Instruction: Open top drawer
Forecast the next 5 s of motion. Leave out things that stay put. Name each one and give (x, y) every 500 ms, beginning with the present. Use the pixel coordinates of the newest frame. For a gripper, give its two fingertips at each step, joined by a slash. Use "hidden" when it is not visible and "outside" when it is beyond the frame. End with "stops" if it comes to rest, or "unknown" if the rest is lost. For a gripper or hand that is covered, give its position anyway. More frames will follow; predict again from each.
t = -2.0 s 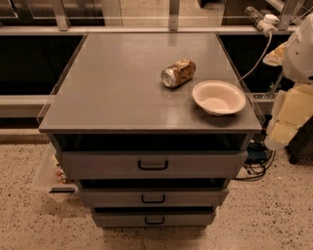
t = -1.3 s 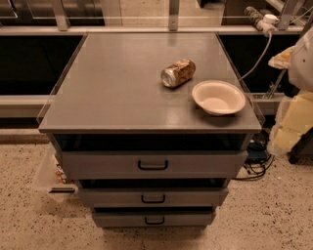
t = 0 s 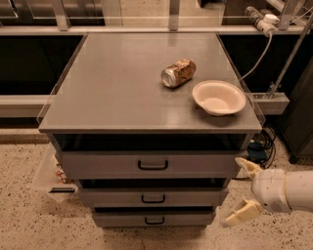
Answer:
white gripper with yellow fingers: (236, 159)/(223, 225) (234, 163)/(218, 225) (227, 171)/(214, 215) (220, 180)/(213, 201) (217, 187)/(217, 191) (216, 177)/(215, 181) (215, 167)/(214, 171) (212, 163)/(211, 167) (202, 148)/(202, 152) (204, 151)/(203, 155) (212, 153)/(211, 157)

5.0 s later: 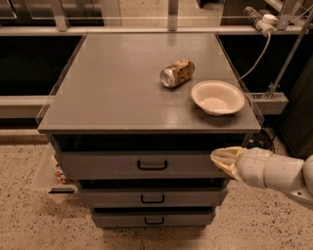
white gripper with yellow fingers: (212, 153)/(211, 157) (203, 144)/(202, 148) (200, 142)/(200, 145) (204, 143)/(204, 147) (204, 143)/(204, 146) (204, 142)/(203, 146) (204, 142)/(204, 146) (206, 144)/(205, 148) (206, 146)/(205, 150) (209, 149)/(208, 153) (209, 147)/(208, 151)

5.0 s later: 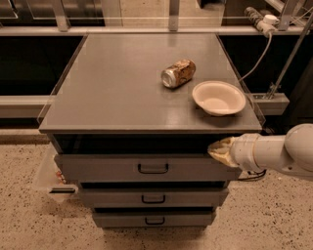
gray drawer with black handle: (153, 162) (153, 162) (153, 162) (153, 163) (153, 165) (153, 166) (153, 167) (153, 169) (153, 171) (153, 177) (153, 179)
white gripper with yellow fingers: (209, 147)/(208, 151) (206, 144)/(205, 147) (202, 145)/(201, 149) (203, 145)/(202, 149) (204, 146)/(203, 150) (206, 148)/(205, 152) (208, 150)/(207, 154) (209, 154)/(208, 158) (210, 158)/(210, 162) (212, 164)/(211, 168) (213, 166)/(212, 170)

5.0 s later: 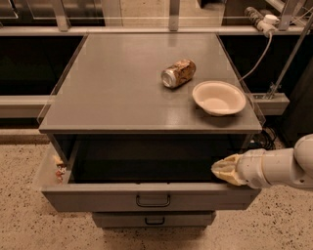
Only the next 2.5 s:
gray drawer with black handle: (153, 179) (153, 181) (153, 185) (153, 187) stops
white gripper with yellow fingers: (213, 166)/(212, 170) (206, 171)/(205, 175) (207, 177)/(206, 181) (209, 176)/(208, 181) (223, 171)/(217, 181) (237, 166)/(225, 181)

